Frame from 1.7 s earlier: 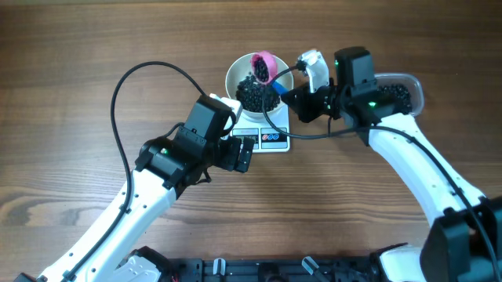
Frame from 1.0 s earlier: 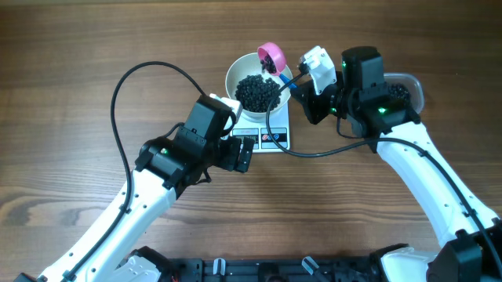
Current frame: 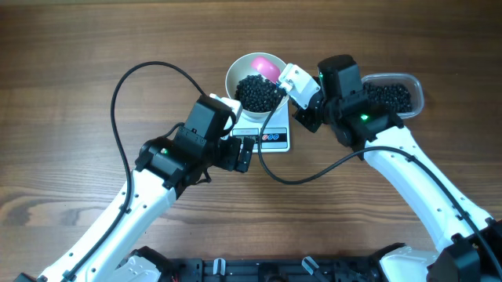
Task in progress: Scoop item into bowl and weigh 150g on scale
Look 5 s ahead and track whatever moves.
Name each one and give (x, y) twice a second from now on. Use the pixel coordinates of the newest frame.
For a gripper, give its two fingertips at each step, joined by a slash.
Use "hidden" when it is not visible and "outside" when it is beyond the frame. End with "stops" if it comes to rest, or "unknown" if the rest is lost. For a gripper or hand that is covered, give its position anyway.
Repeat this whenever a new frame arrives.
pink scoop with blue handle: (271, 73) (340, 81) (410, 89) (399, 97) (387, 99) (375, 98) (373, 99) (380, 97) (392, 87) (386, 68) (325, 61)
robot's right gripper: (293, 97)/(295, 94) (341, 73)/(344, 71) (411, 115)/(414, 115) (404, 117)/(407, 116) (388, 122)/(391, 121) (373, 127)/(376, 126) (381, 126)/(383, 126) (383, 125)/(385, 125) (399, 121)/(401, 122) (397, 101)/(397, 102) (324, 81)/(324, 81)

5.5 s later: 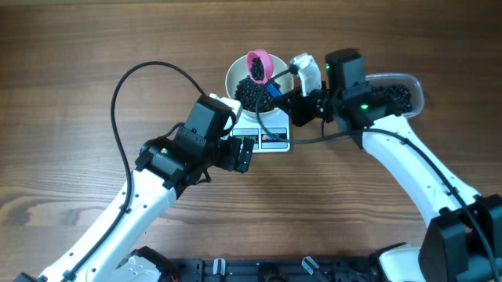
pink scoop with blue handle: (264, 72) (268, 65) (271, 67) (411, 44) (403, 84) (390, 99) (384, 94) (388, 89) (386, 98) (390, 96) (403, 92)
robot's right gripper: (278, 100)/(280, 99) (287, 96)/(289, 94) (291, 97)/(293, 94) (403, 85)/(406, 85) (402, 126)/(405, 126) (389, 131)/(392, 131) (380, 130)/(383, 130) (388, 121)/(391, 121) (388, 122)/(392, 121) (392, 121)/(394, 121) (408, 115)/(410, 115)

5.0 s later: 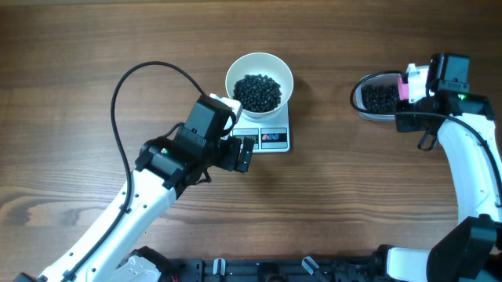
pink scoop with blue handle: (403, 92) (391, 95) (378, 96) (378, 96) (378, 96) (379, 95) (382, 91) (391, 81) (385, 73) (316, 67) (272, 73)
robot's right gripper: (408, 115)/(410, 115) (393, 118)/(394, 118) (379, 120)/(380, 120) (386, 121)/(387, 121) (392, 118)/(393, 118) (385, 117)/(385, 117) (393, 118)/(393, 118) (404, 117)/(405, 117) (409, 98)/(409, 98) (338, 95)/(338, 95) (294, 95)/(294, 95)

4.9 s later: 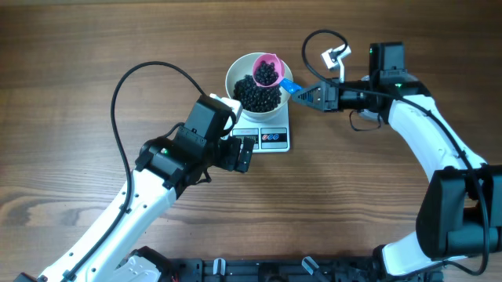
pink scoop with blue handle: (272, 74) (269, 69) (268, 62) (270, 60) (273, 56) (325, 54) (407, 54) (414, 68) (402, 85) (396, 94) (399, 92)
robot's right gripper: (294, 96)/(295, 97) (293, 88)/(293, 88) (283, 89)/(284, 89) (288, 86)/(289, 85) (293, 88)/(294, 87) (395, 54)/(396, 53) (418, 79)/(419, 79) (417, 76)/(418, 77) (398, 112)/(399, 112) (405, 115)/(406, 115) (402, 118)/(403, 118)

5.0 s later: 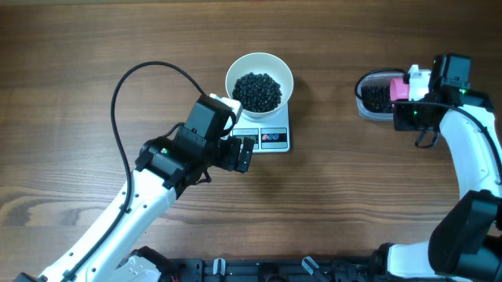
pink scoop with blue handle: (399, 92) (386, 95) (378, 98) (379, 99) (384, 96) (394, 90) (362, 66) (315, 41) (280, 52) (276, 65) (274, 67)
robot's right gripper: (402, 118)/(403, 118) (387, 119)/(389, 119) (381, 123)/(382, 122) (382, 123)/(383, 123) (394, 121)/(395, 121) (400, 116)/(401, 116) (394, 96)/(394, 97) (329, 68)/(329, 68) (283, 85)/(284, 84) (282, 89)/(283, 88) (289, 90)/(290, 90)

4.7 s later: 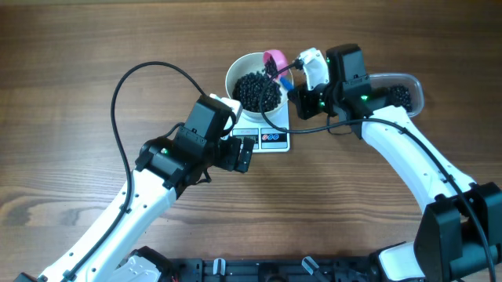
pink scoop with blue handle: (278, 68) (271, 66) (269, 67) (269, 69) (269, 69) (269, 68) (269, 69) (269, 69) (267, 70) (267, 70) (267, 62)

